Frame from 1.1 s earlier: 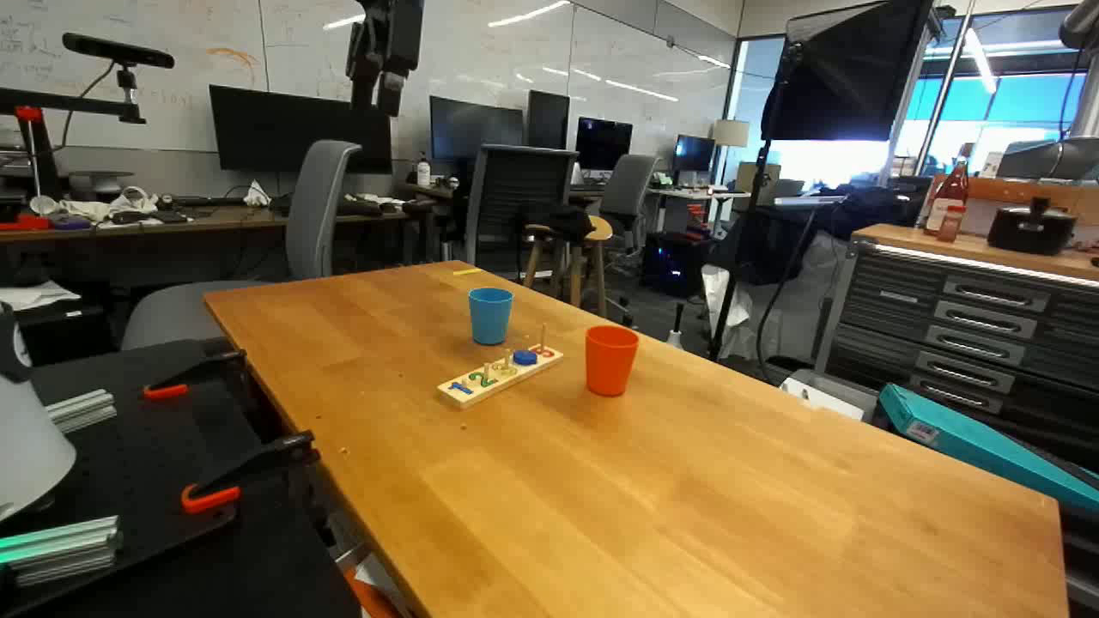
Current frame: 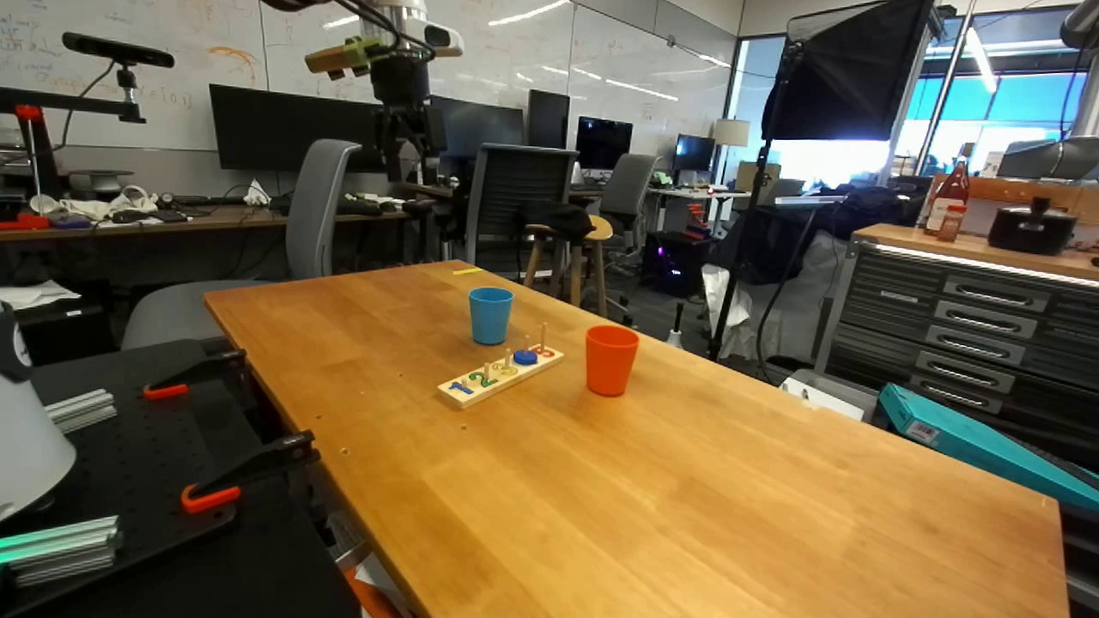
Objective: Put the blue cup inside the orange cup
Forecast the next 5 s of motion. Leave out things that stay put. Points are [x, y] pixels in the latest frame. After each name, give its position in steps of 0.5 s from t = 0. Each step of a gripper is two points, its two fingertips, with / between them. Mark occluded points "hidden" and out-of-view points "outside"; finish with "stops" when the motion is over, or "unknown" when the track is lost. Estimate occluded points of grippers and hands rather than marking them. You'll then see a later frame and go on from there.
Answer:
blue cup: [489, 316] [489, 316] [489, 316] [489, 316] [489, 316] [497, 304] [513, 278] [567, 236] [595, 249] [615, 276] [621, 295]
gripper: [431, 185]/[398, 182] [471, 224]/[440, 222] [477, 272]/[447, 269] [483, 287]/[454, 284] [487, 300]/[471, 297] [483, 302]/[482, 302] [499, 275]/[498, 275] [557, 221]/[555, 221] [609, 229]/[608, 229] [613, 266]/[611, 267] [613, 287]/[612, 287]

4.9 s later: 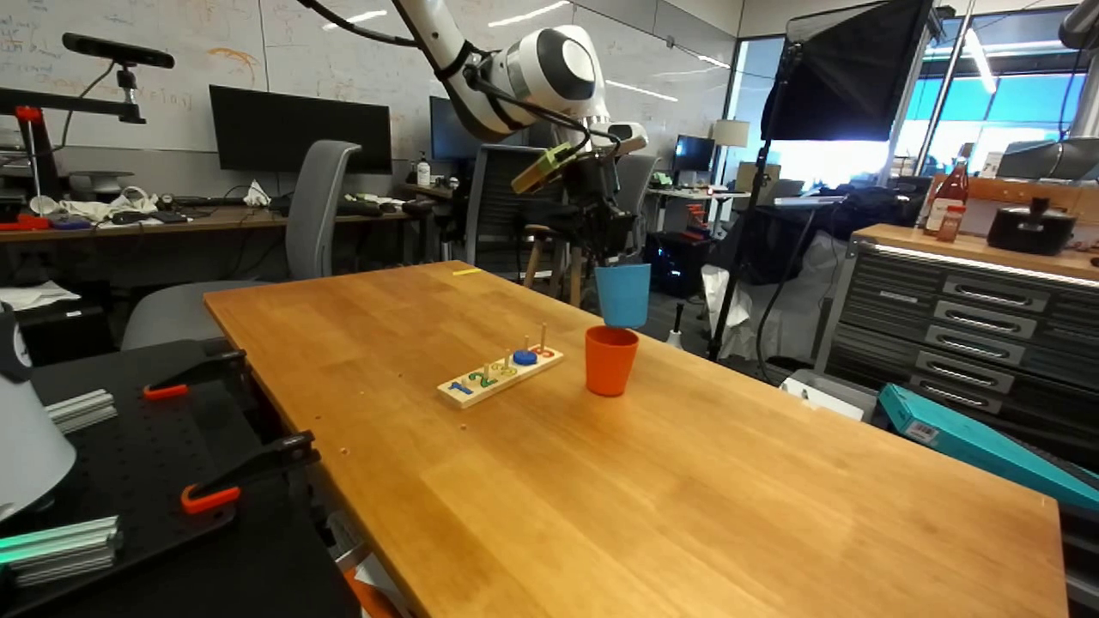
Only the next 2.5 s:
blue cup: [623, 294] [607, 308] [605, 343] [609, 345] stops
gripper: [614, 284]/[612, 284] [598, 300]/[596, 300] [601, 296]/[586, 298] [603, 255]/[577, 254] [573, 189]/[544, 183] [564, 152]/[530, 144]

